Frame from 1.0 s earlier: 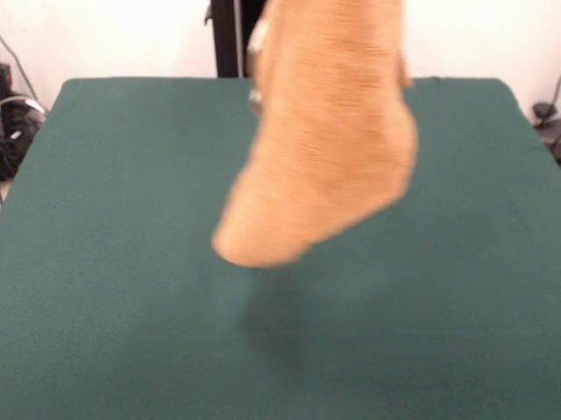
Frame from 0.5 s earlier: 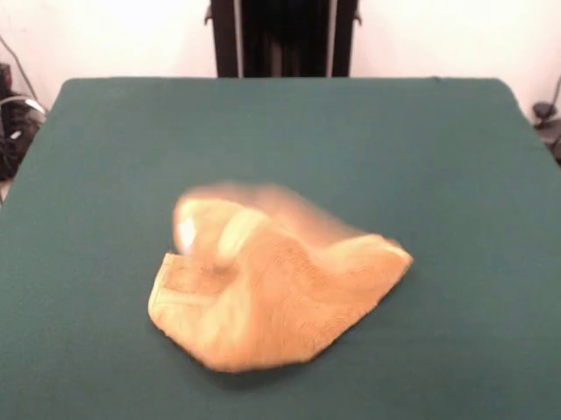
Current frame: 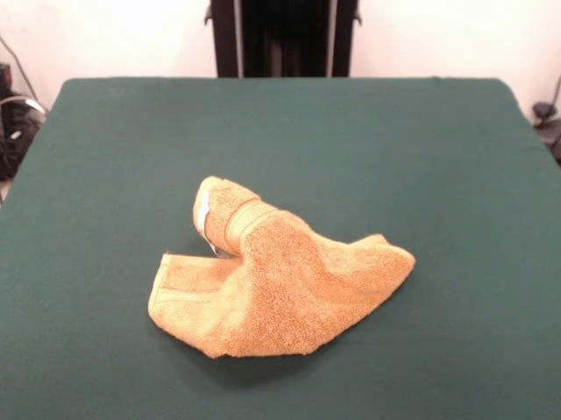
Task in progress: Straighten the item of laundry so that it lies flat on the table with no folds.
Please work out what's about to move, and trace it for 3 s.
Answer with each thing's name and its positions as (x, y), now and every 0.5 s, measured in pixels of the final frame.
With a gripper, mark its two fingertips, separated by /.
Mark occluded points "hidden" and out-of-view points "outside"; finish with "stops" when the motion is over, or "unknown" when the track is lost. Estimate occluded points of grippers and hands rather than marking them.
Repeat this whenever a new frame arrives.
gripper: outside outside outside outside outside (369, 6)/outside (370, 46)/(304, 39)

